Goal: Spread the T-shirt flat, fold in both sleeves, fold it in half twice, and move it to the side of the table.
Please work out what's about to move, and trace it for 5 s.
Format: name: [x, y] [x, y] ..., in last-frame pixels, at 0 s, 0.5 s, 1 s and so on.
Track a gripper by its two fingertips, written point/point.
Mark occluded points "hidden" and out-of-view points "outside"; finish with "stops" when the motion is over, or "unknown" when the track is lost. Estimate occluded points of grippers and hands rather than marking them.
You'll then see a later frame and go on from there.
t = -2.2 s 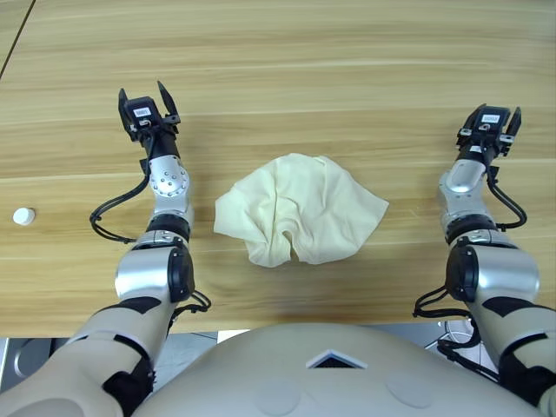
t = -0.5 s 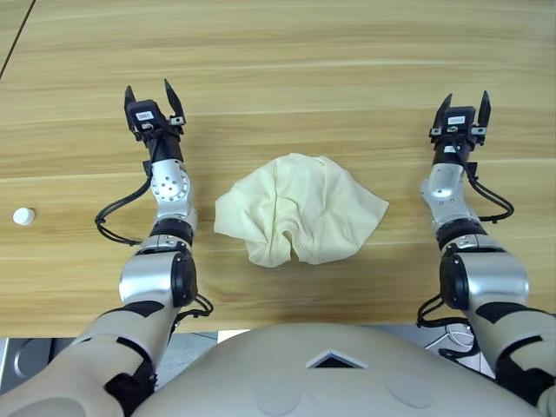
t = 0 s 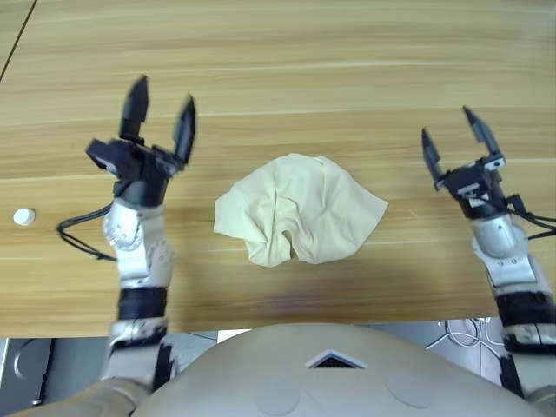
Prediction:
pale yellow T-shirt: [298, 209] [298, 209] [298, 209] [292, 209] [288, 209] [286, 207] [286, 206] [285, 204] [293, 201] [306, 153] [296, 56]
left gripper: [145, 75]/[191, 95] [219, 185]/[230, 217] [228, 198]/[232, 228] [210, 197]/[217, 229] [212, 207]/[224, 244] [216, 212]/[225, 245] [220, 215]/[224, 241] [225, 218]/[223, 237] [225, 220]/[223, 227] [202, 128]/[207, 133] [159, 0]/[174, 0]
right gripper: [424, 128]/[464, 106] [409, 156]/[441, 134] [414, 153]/[447, 132] [393, 191]/[416, 169] [362, 251]/[372, 226] [354, 257]/[358, 234] [351, 251]/[351, 230] [347, 245]/[344, 226] [369, 227]/[361, 213] [422, 122]/[420, 111] [447, 0]/[457, 0]

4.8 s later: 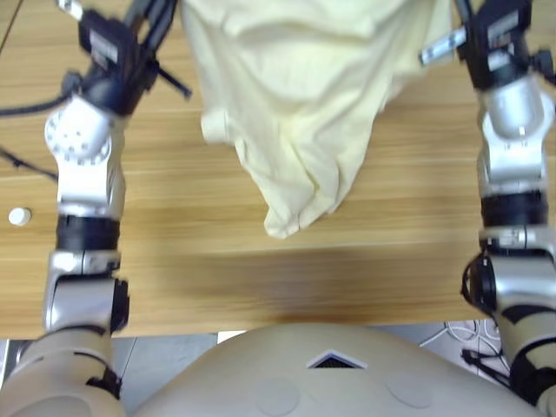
pale yellow T-shirt: [306, 85] [282, 13] [301, 144] [308, 169] [307, 170] [305, 177] [307, 179] [311, 178] [315, 178] stops
left gripper: [163, 0]/[180, 0] [153, 0]/[165, 0] [236, 198]/[235, 207] [218, 216]/[227, 230] [143, 144]/[164, 159] [131, 117]/[150, 126] [149, 132]/[163, 143] [176, 157]/[183, 171] [202, 183]/[202, 199] [208, 187]/[207, 199] [209, 187]/[207, 193]
right gripper: [452, 0]/[460, 0] [439, 0]/[452, 0] [390, 202]/[385, 189] [392, 232]/[395, 215] [380, 210]/[389, 192] [324, 244]/[325, 230] [356, 203]/[364, 189] [410, 144]/[429, 128] [464, 84]/[494, 66] [476, 73]/[508, 56] [477, 74]/[509, 58]

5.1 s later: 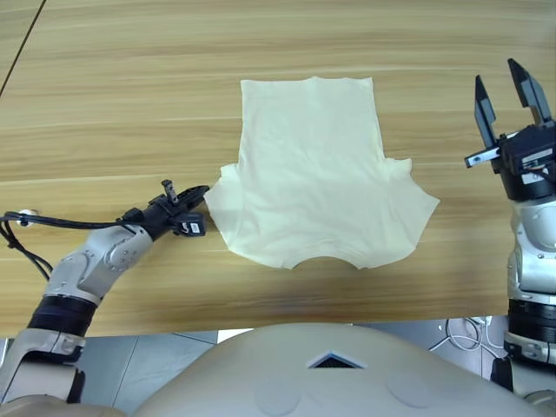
pale yellow T-shirt: [315, 178] [318, 177] [320, 177] [323, 177] stops
left gripper: [209, 187]/[208, 191] [235, 184]/[233, 189] [262, 181]/[259, 187] [212, 149]/[230, 157] [113, 97]/[166, 110] [73, 77]/[140, 97] [230, 161]/[248, 193] [241, 142]/[259, 175] [251, 124]/[265, 159] [268, 132]/[284, 173] [288, 146]/[307, 194]
right gripper: [478, 75]/[509, 58] [468, 81]/[497, 65] [458, 88]/[485, 72] [457, 90]/[484, 75] [463, 90]/[491, 75] [472, 93]/[500, 79] [489, 108]/[516, 95] [495, 116]/[522, 105] [487, 115]/[512, 103] [492, 117]/[517, 104] [500, 119]/[525, 107]

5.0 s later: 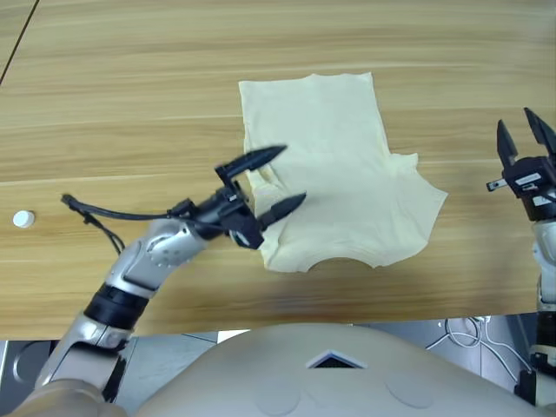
pale yellow T-shirt: [327, 175] [327, 177] [325, 183] [323, 185] [323, 185] [323, 185] [324, 184] [323, 183] [320, 183] stops
left gripper: [288, 146]/[307, 194] [284, 212]/[288, 249] [289, 214]/[299, 256] [276, 176]/[304, 226] [256, 144]/[303, 201] [259, 146]/[305, 202] [261, 148]/[306, 205] [262, 150]/[305, 205] [257, 161]/[293, 213] [241, 185]/[265, 230] [225, 208]/[236, 247]
right gripper: [500, 119]/[525, 107] [502, 117]/[528, 104] [492, 152]/[512, 138] [461, 206]/[470, 192] [437, 212]/[440, 197] [437, 207]/[437, 195] [442, 193]/[439, 185] [432, 181]/[428, 172] [414, 192]/[411, 182] [421, 208]/[423, 195] [429, 225]/[434, 208]

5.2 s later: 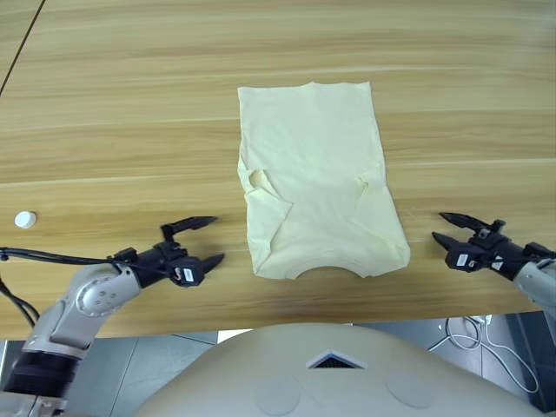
left gripper: [218, 218]/[225, 254] [226, 206]/[231, 241] [234, 194]/[237, 229] [246, 193]/[245, 228] [270, 236]/[264, 272] [278, 254]/[272, 284] [276, 255]/[271, 275] [274, 256]/[270, 266] [268, 259]/[264, 267] [260, 263]/[257, 270] [257, 263]/[254, 271]
right gripper: [432, 232]/[439, 213] [430, 234]/[437, 216] [428, 237]/[436, 218] [426, 238]/[435, 220] [425, 236]/[434, 217] [424, 235]/[432, 217] [421, 235]/[430, 217] [419, 235]/[427, 217] [409, 249]/[412, 230] [396, 267]/[393, 246] [395, 265]/[388, 251]

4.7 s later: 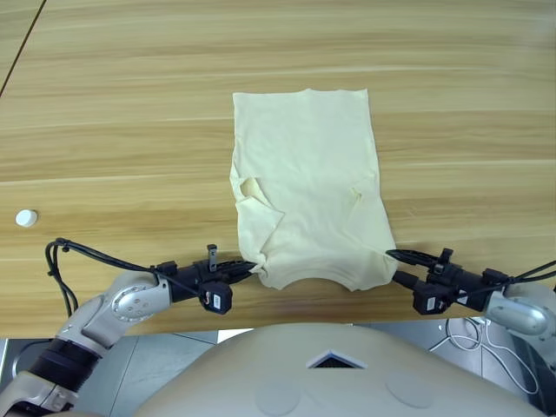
pale yellow T-shirt: [308, 189] [307, 192] [304, 196] [304, 152] [297, 136] [296, 134] [293, 143] [314, 208] [309, 203] [285, 209] [280, 211]
left gripper: [257, 264]/[254, 272] [258, 270]/[254, 277] [255, 267]/[253, 275] [236, 146]/[239, 153] [225, 96]/[228, 102] [204, 99]/[221, 113] [153, 123]/[175, 129] [199, 63]/[219, 82] [288, 153]/[288, 171] [270, 181]/[274, 199] [199, 126]/[221, 149]
right gripper: [391, 275]/[386, 252] [396, 263]/[388, 252] [398, 242]/[389, 229] [403, 120]/[401, 105] [366, 83]/[368, 73] [341, 76]/[352, 53] [242, 185]/[235, 169] [367, 229]/[372, 209] [380, 137]/[403, 115] [370, 151]/[388, 131] [384, 222]/[391, 205]

